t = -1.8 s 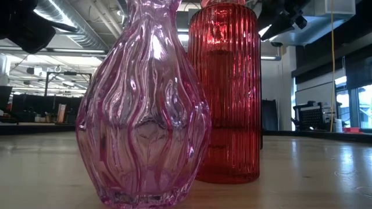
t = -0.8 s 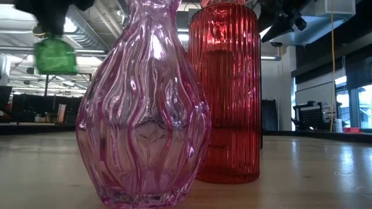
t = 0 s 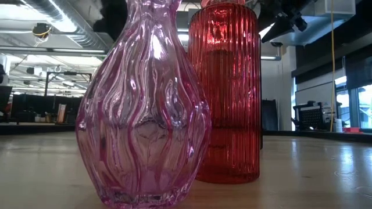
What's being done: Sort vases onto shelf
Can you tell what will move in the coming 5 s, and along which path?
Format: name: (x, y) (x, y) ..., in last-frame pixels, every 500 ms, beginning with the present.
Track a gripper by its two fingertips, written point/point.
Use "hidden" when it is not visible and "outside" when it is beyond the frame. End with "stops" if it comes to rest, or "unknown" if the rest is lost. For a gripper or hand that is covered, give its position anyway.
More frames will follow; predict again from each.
robot's left gripper: (123, 48)/(127, 45) (154, 47)/(157, 44) (155, 59)/(158, 57) (157, 57)/(160, 55) (159, 56)/(161, 53) (159, 60)/(162, 57) (164, 62)/(167, 58) (167, 62)/(171, 58) (168, 59)/(172, 56) (163, 34)/(167, 30) (157, 27)/(157, 27)
robot's right gripper: (252, 37)/(262, 42) (251, 36)/(263, 43) (251, 36)/(263, 43) (251, 36)/(263, 43) (251, 36)/(263, 43) (251, 36)/(263, 43) (251, 36)/(263, 43) (251, 36)/(263, 43) (251, 36)/(263, 43) (250, 38)/(262, 45) (248, 42)/(259, 49)

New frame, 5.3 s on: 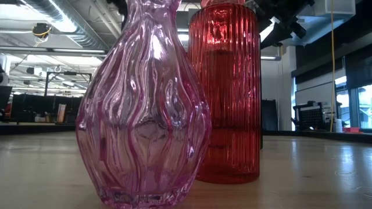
robot's left gripper: (156, 29)/(156, 29) (160, 56)/(160, 56) (159, 63)/(159, 63) (166, 70)/(166, 70) (165, 72)/(165, 72) (164, 70)/(164, 70) (168, 75)/(168, 75) (173, 79)/(173, 79) (171, 80)/(171, 80) (171, 79)/(171, 79) (162, 63)/(162, 63)

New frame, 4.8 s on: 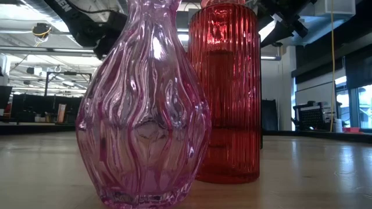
robot's left gripper: (170, 68)/(170, 68) (142, 46)/(142, 46) (115, 16)/(115, 16) (113, 46)/(115, 43) (119, 77)/(126, 74) (122, 97)/(131, 95) (126, 105)/(134, 103) (128, 102)/(133, 101) (128, 68)/(132, 66) (151, 13)/(154, 9) (184, 8)/(187, 4)
robot's right gripper: (249, 39)/(261, 47) (254, 39)/(265, 46) (275, 26)/(279, 40) (278, 25)/(283, 38) stops

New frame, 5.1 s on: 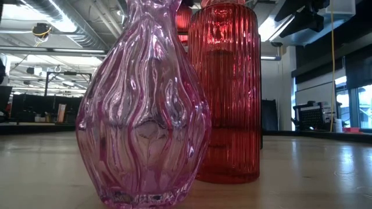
small red ribbed vase: (181, 30) (187, 52) (190, 59) (191, 62) stops
robot's left gripper: (188, 10)/(191, 6) (199, 29)/(202, 28) (198, 40)/(201, 38) (201, 45)/(205, 42) (199, 46)/(203, 43) (199, 46)/(203, 43) (202, 44)/(206, 41) (201, 45)/(206, 41) (206, 50)/(210, 46) (200, 51)/(204, 47) (200, 51)/(205, 47)

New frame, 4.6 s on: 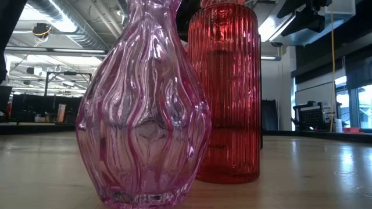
robot's left gripper: (200, 51)/(204, 47) (200, 51)/(205, 47) (199, 53)/(206, 47) (201, 46)/(208, 40) (186, 7)/outside (139, 22)/(145, 18) (106, 25)/(112, 16) (97, 32)/(103, 22) (104, 35)/(109, 26) stops
robot's right gripper: (278, 20)/(282, 35) (278, 20)/(282, 35) (278, 20)/(282, 35) (278, 20)/(282, 35) (278, 20)/(282, 35) (277, 20)/(282, 35) (285, 12)/(286, 31) outside outside outside outside

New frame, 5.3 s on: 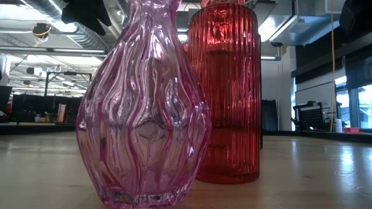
robot's right gripper: outside outside (287, 7)/(287, 7) (244, 33)/(244, 33) (232, 44)/(232, 44) (229, 44)/(229, 44) (226, 42)/(226, 42) (224, 47)/(225, 47) (225, 47)/(225, 48) (223, 45)/(227, 52) (217, 40)/(222, 48)

